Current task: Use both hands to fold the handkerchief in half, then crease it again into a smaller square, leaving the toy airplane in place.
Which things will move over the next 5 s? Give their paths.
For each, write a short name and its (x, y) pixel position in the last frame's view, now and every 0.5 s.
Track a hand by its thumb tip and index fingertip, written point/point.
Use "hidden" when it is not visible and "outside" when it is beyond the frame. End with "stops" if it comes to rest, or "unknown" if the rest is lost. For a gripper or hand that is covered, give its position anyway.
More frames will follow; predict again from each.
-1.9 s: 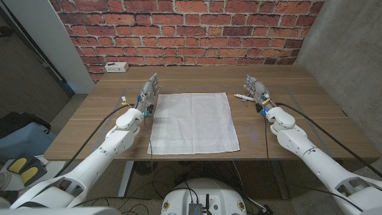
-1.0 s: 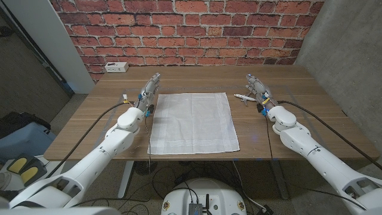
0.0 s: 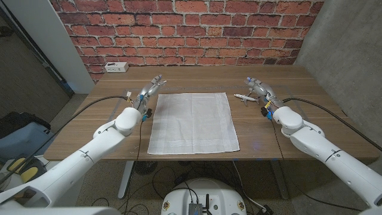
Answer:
left robot hand: (167, 81)/(161, 75) (169, 86)/(163, 77) (171, 92)/(164, 82) (172, 97)/(165, 86) (174, 101)/(167, 89) (175, 107)/(170, 93) (175, 114)/(171, 99) (174, 121)/(171, 105) (173, 127)/(169, 112) (171, 134)/(168, 118) (168, 140)/(165, 123)
right robot hand: (248, 88)/(247, 79) (244, 87)/(246, 81) (243, 91)/(245, 85) (242, 96)/(244, 89) (241, 100)/(243, 94) (241, 105)/(243, 98) (241, 110)/(244, 101) (240, 115)/(242, 105) (237, 120)/(240, 110) (235, 125)/(238, 116) (233, 128)/(234, 120)

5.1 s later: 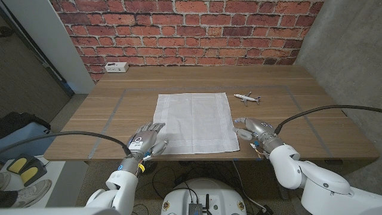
left robot hand: (167, 140)/(165, 124) (165, 144)/(162, 128) (162, 147)/(160, 131) (159, 150)/(158, 134) (156, 151)/(156, 136) (154, 152)/(155, 137) (153, 151)/(155, 138) (153, 150)/(155, 141) (153, 148)/(154, 142) stops
right robot hand: (233, 129)/(234, 121) (231, 134)/(233, 125) (230, 139)/(232, 129) (231, 143)/(231, 132) (233, 146)/(231, 133) (235, 149)/(231, 134) (236, 150)/(232, 137) (236, 150)/(232, 138) (235, 149)/(232, 139) (234, 146)/(232, 141) (233, 144)/(231, 141)

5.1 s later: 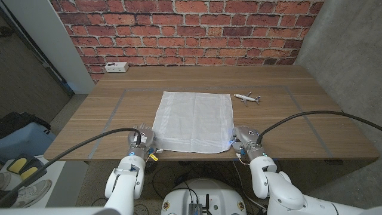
white handkerchief: (194, 122) (188, 119) (192, 118) (193, 118) (194, 116) (193, 116) (194, 116) stops
left robot hand: (153, 146)/(154, 140) (150, 143)/(150, 138) (153, 140)/(152, 134) (154, 134)/(152, 128) (152, 133)/(150, 127) (151, 130)/(148, 125) (150, 124)/(147, 121) (151, 117)/(148, 113) (154, 109)/(152, 106) (156, 105)/(153, 101) (156, 103)/(153, 99)
right robot hand: (233, 144)/(231, 141) (233, 141)/(231, 138) (238, 139)/(237, 135) (241, 138)/(241, 133) (246, 135)/(245, 130) (248, 129)/(247, 125) (247, 122)/(245, 117) (245, 115)/(242, 110) (244, 108)/(241, 105) (242, 104)/(239, 100) (240, 100)/(236, 96)

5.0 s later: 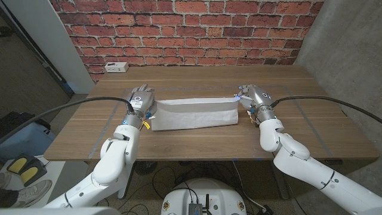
white handkerchief: (195, 113) (194, 113) (193, 112) (192, 112) (189, 113) stops
left robot hand: (156, 103)/(153, 99) (155, 102)/(152, 98) (154, 101)/(152, 98) (154, 101)/(151, 97) (153, 101)/(151, 97) (152, 101)/(150, 97) (150, 100)/(148, 93) (150, 97)/(147, 88) (155, 97)/(150, 87) (159, 98)/(155, 89) (162, 100)/(158, 92)
right robot hand: (240, 100)/(236, 96) (238, 98)/(235, 94) (236, 96)/(233, 93) (235, 95)/(232, 92) (234, 95)/(231, 92) (233, 94)/(230, 92) (230, 94)/(229, 91) (226, 93)/(226, 90) (222, 93)/(223, 88) (219, 95)/(220, 89) (218, 99)/(218, 92)

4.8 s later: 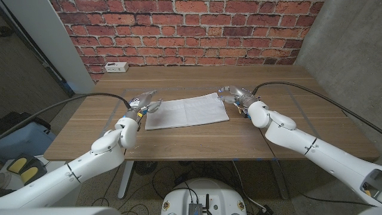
left robot hand: (161, 100)/(157, 91) (164, 101)/(159, 93) (165, 103)/(160, 96) (167, 105)/(161, 98) (168, 107)/(163, 100) (168, 108)/(164, 102) (169, 109)/(165, 104) stops
right robot hand: (218, 98)/(218, 91) (217, 102)/(218, 94) (217, 106)/(218, 97) (217, 110)/(219, 100) (218, 113)/(219, 104) (218, 117)/(219, 106) (218, 121)/(218, 108) (219, 122)/(217, 108) (219, 121)/(215, 109) (219, 120)/(214, 110) (218, 116)/(211, 110)

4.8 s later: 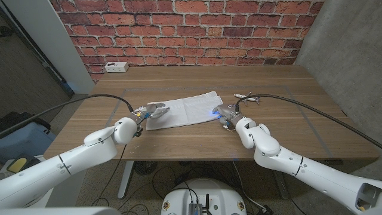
white handkerchief: (186, 111) (184, 111) (181, 112) (179, 112) (176, 112) (174, 111) (172, 111) (169, 111) (167, 110) stops
right robot hand: (219, 118)/(213, 112) (216, 113)/(210, 108) (212, 107)/(207, 104) (207, 102)/(202, 99) (202, 99)/(197, 96) (196, 97)/(190, 95) (188, 97)/(182, 94) (179, 94)/(172, 91) (172, 93)/(165, 89) (166, 94)/(158, 89) (160, 96)/(149, 89)

